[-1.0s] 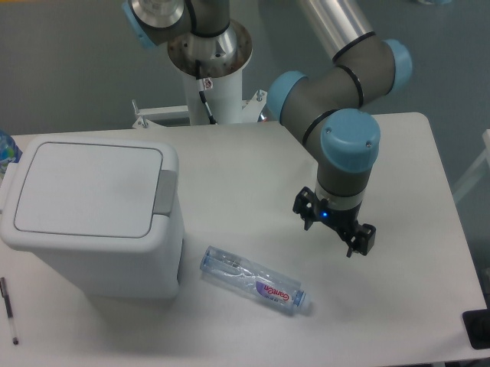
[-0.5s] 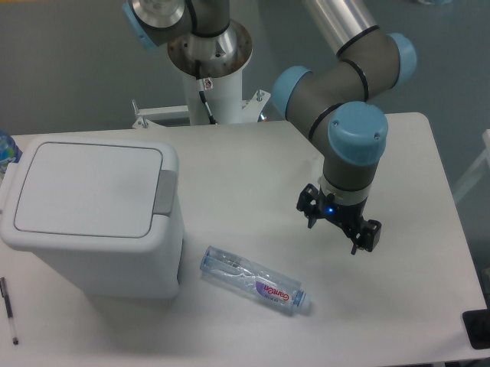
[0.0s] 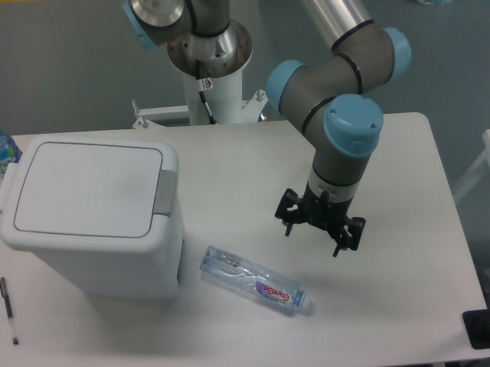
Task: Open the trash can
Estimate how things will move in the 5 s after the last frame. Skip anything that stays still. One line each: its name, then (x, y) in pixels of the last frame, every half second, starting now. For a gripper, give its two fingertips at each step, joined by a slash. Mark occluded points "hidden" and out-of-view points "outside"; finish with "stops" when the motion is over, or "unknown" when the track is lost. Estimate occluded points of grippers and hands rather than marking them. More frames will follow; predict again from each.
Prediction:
gripper: (335, 254)/(290, 236) (315, 258)/(267, 244) (285, 244)/(234, 236) (258, 216)/(205, 205) (230, 210)/(176, 199) (228, 212)/(174, 201) (220, 211)/(166, 200) stops

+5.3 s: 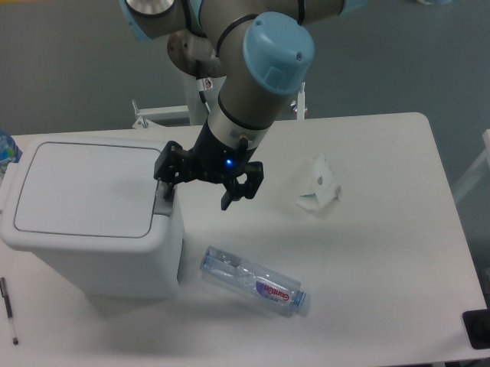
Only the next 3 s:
white trash can lid: (89, 190) (60, 169) (36, 155) (21, 155) stops
gripper: (218, 211)/(165, 202) (218, 211)/(165, 202) (219, 213)/(165, 203) (219, 212)/(165, 202) (254, 208)/(200, 200) (331, 225)/(281, 207) (385, 249)/(338, 228)

